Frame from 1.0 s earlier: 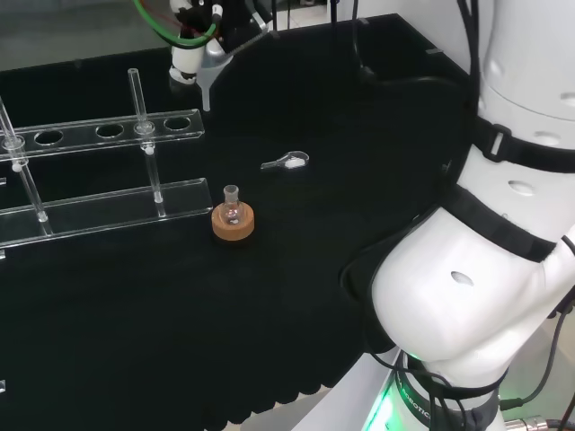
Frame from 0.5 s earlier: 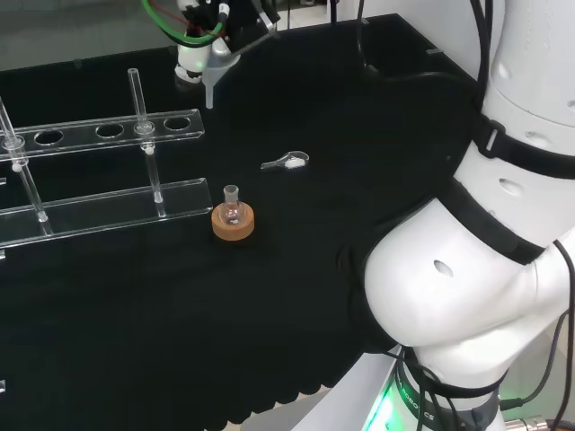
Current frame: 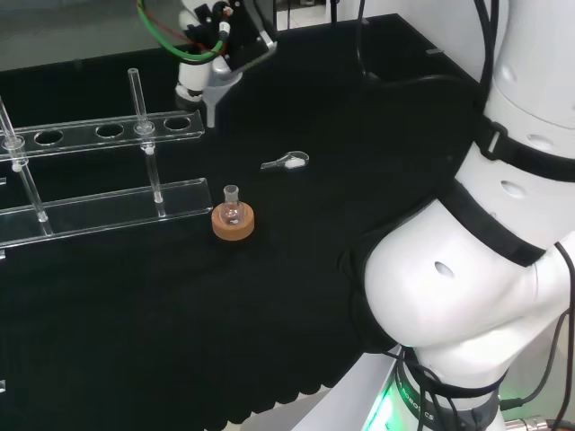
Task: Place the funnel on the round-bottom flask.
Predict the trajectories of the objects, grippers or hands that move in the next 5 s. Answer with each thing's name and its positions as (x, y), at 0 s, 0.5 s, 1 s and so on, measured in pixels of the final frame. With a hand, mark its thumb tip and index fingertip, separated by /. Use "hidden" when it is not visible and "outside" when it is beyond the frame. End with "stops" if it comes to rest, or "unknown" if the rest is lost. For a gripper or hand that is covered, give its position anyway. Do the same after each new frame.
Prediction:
translucent plastic funnel: (217, 92) (177, 98) (194, 114) (211, 131) (228, 147) (234, 149) (238, 151) (237, 152) (234, 152) (230, 153) (233, 158)
white and black robot hand: (187, 106)/(227, 99) (149, 118)/(188, 104) (167, 133)/(205, 121) (185, 149)/(223, 137) (202, 165)/(240, 154) (207, 167)/(245, 156) (211, 167)/(249, 157) (211, 168)/(249, 158) (208, 169)/(245, 159) (204, 170)/(242, 159) (208, 174)/(245, 164)

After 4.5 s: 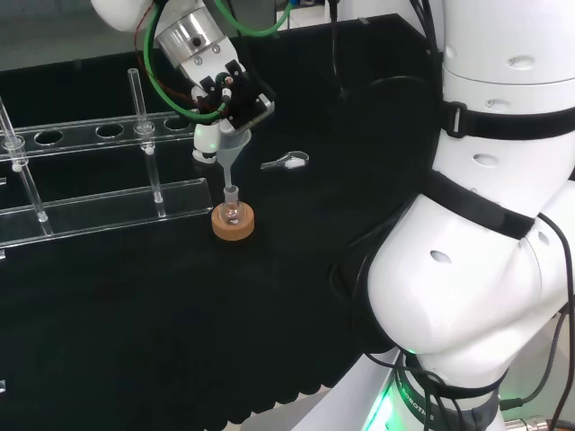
translucent plastic funnel: (230, 153) (233, 158) (236, 163) (239, 169) (238, 170) (237, 171) (237, 173) (237, 175) stops
white and black robot hand: (204, 170)/(242, 159) (208, 174)/(245, 164) (211, 179)/(248, 169) (215, 183)/(251, 173) (214, 185)/(250, 175) (214, 188)/(248, 176) (214, 189)/(249, 177) (212, 189)/(248, 178) stops

